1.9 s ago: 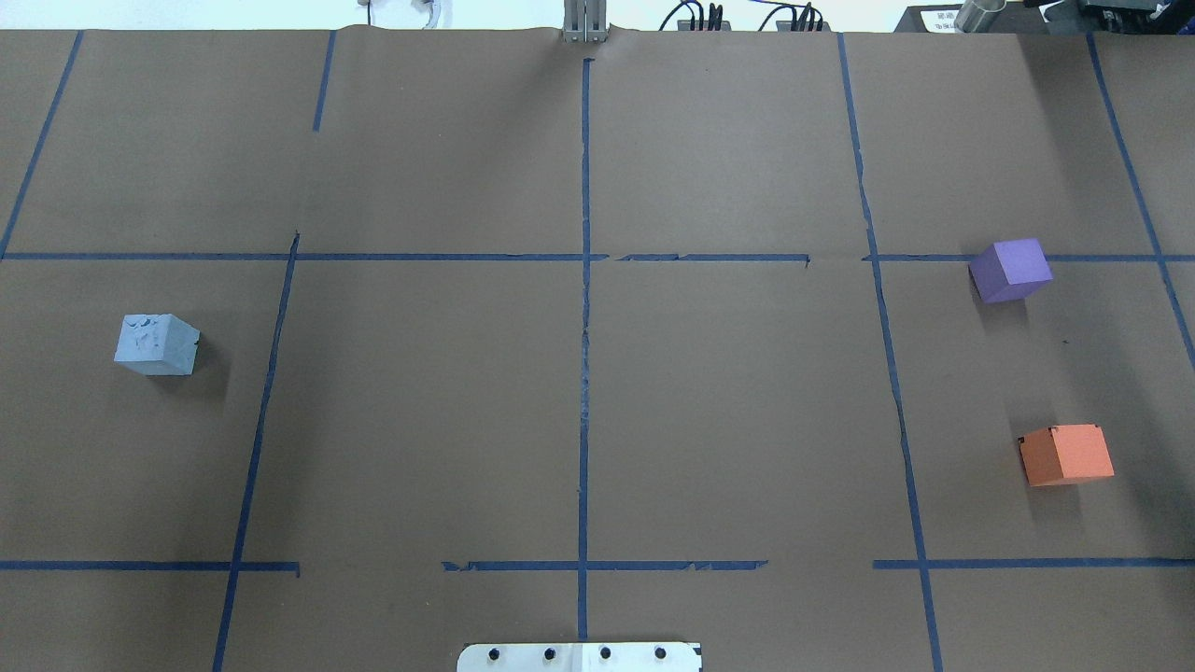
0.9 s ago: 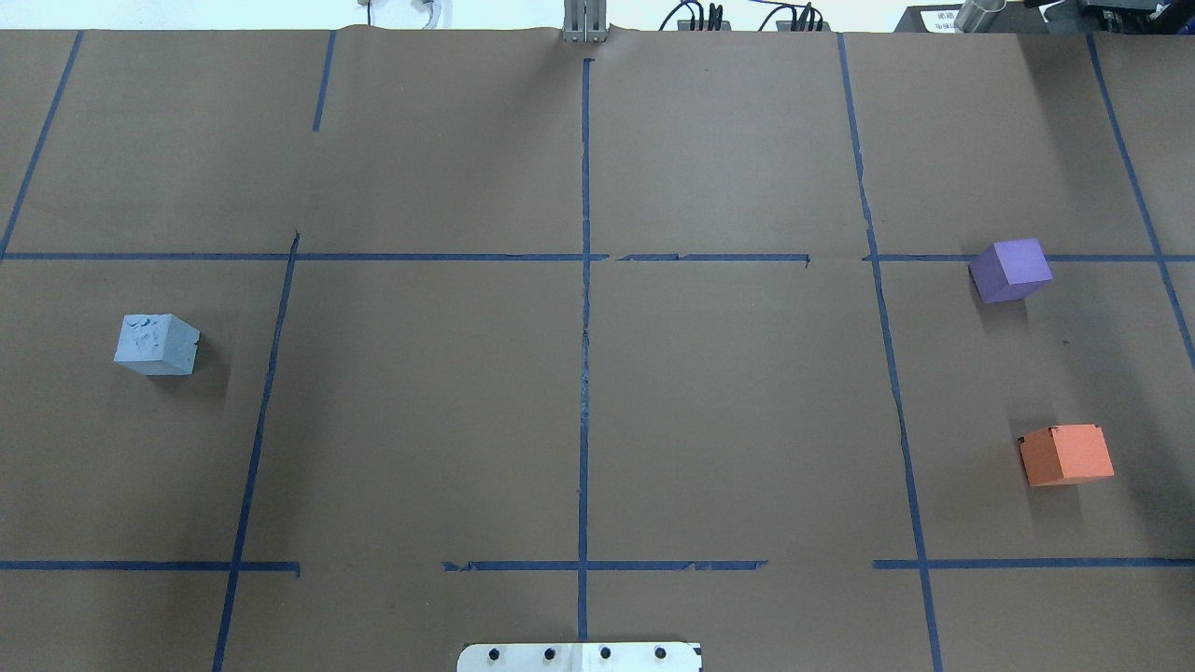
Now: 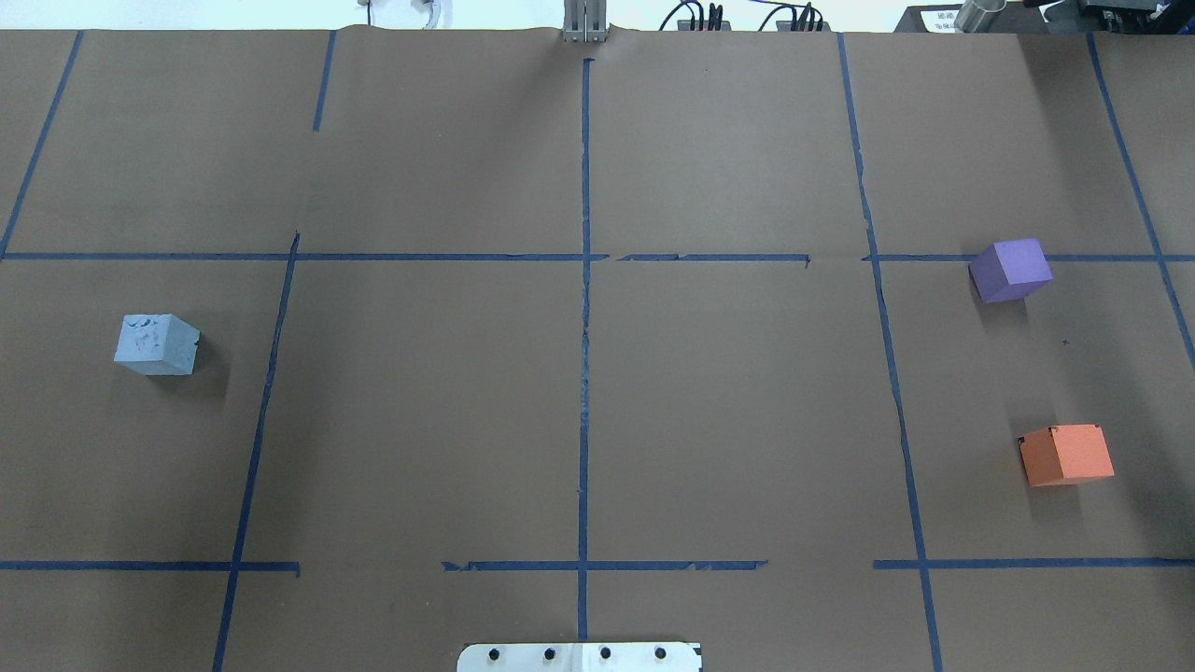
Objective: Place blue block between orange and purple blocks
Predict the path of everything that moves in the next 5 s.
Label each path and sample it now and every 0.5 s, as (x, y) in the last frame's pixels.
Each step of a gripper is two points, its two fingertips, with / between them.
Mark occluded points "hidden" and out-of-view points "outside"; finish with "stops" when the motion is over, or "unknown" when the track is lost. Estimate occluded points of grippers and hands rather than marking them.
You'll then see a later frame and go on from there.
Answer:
light blue block: (157, 343) (157, 343) (157, 343) (157, 343) (157, 343) (164, 345) (300, 335) (464, 323) (569, 327) (586, 337) (586, 338)
robot's left gripper: outside outside (38, 345)/(111, 343) (106, 357)/(178, 357) (121, 349)/(192, 350) (131, 344)/(198, 346) (228, 296)/(268, 298) (443, 295)/(483, 301) (558, 317)/(598, 323) (563, 329)/(607, 337) (538, 308)/(608, 317)
robot's right gripper: outside outside outside outside outside outside outside outside outside outside (1147, 275)/outside

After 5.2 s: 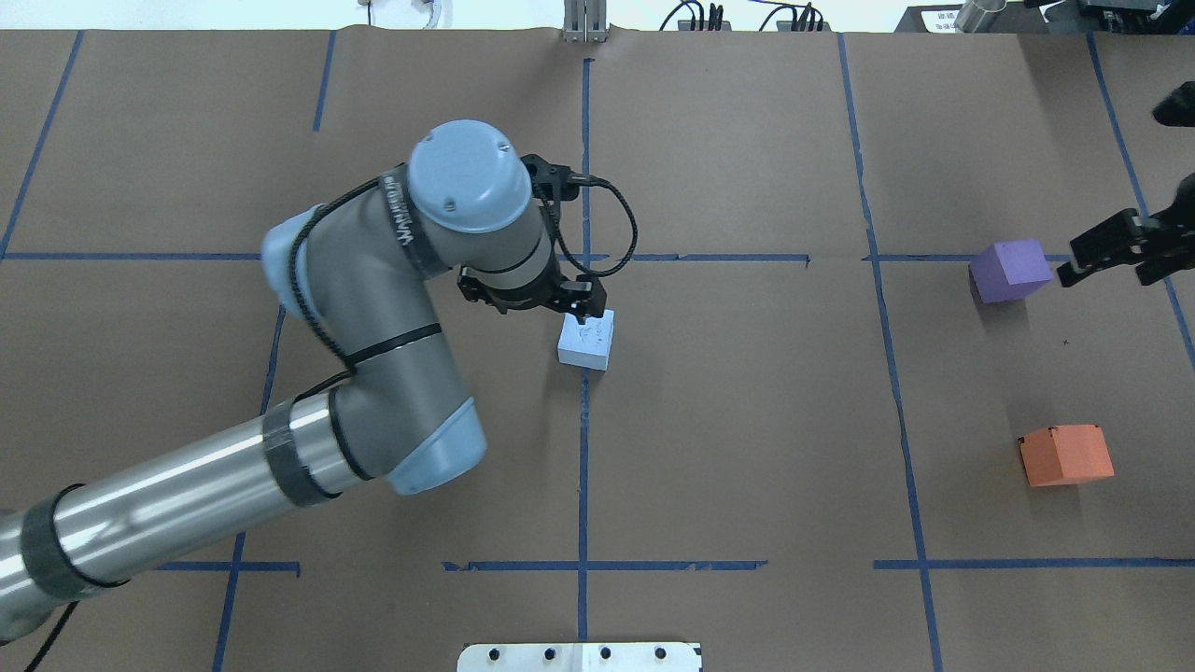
light blue block: (586, 338) (586, 338) (586, 338) (586, 338) (586, 338) (596, 338) (804, 353) (976, 369) (1044, 380) stops
robot's left gripper: (507, 306)/(578, 316) (368, 329)/(442, 340) (271, 361)/(349, 372) (258, 366)/(336, 377) stops
robot's right gripper: (1069, 274)/(1142, 272) (792, 299)/(871, 305) (592, 321)/(667, 337) (553, 312)/(620, 330) (555, 317)/(617, 333) (599, 319)/(640, 329) (803, 333)/(848, 336) (983, 361)/(1028, 356) (1020, 368)/(1064, 365) (1016, 364)/(1060, 362) (1006, 354)/(1050, 352)

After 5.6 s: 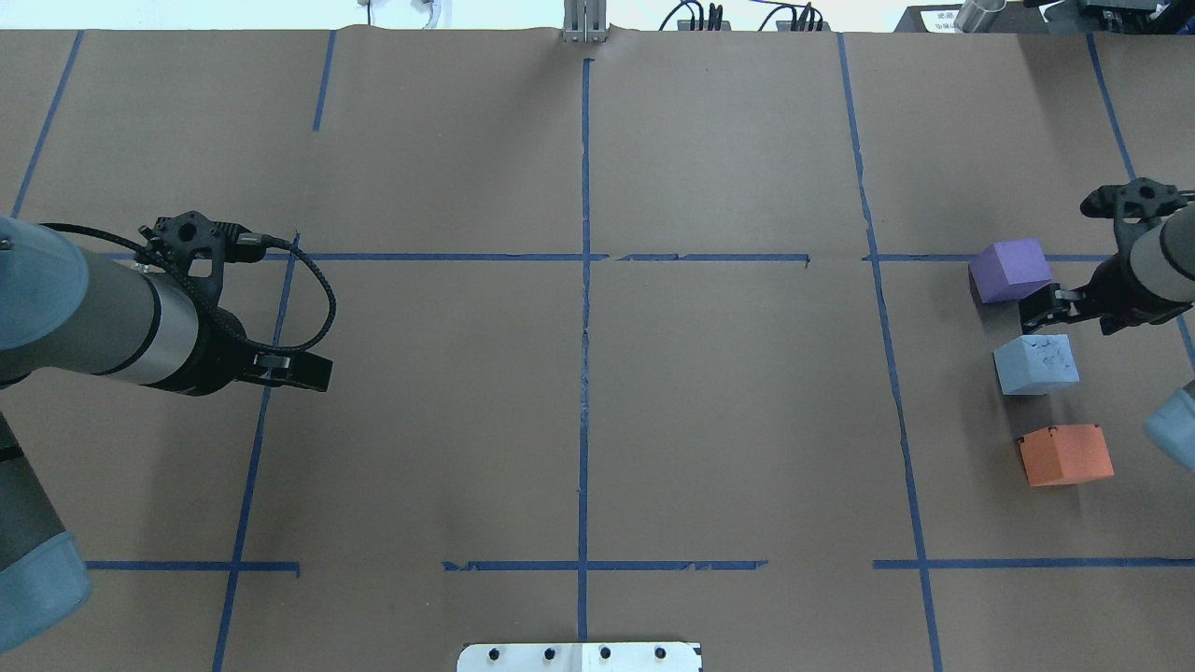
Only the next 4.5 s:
robot's left gripper: (230, 371)/(310, 382) (95, 360)/(177, 385) outside outside outside outside outside outside outside outside
robot's right gripper: (1036, 314)/(1110, 314) outside outside outside outside outside outside outside outside outside

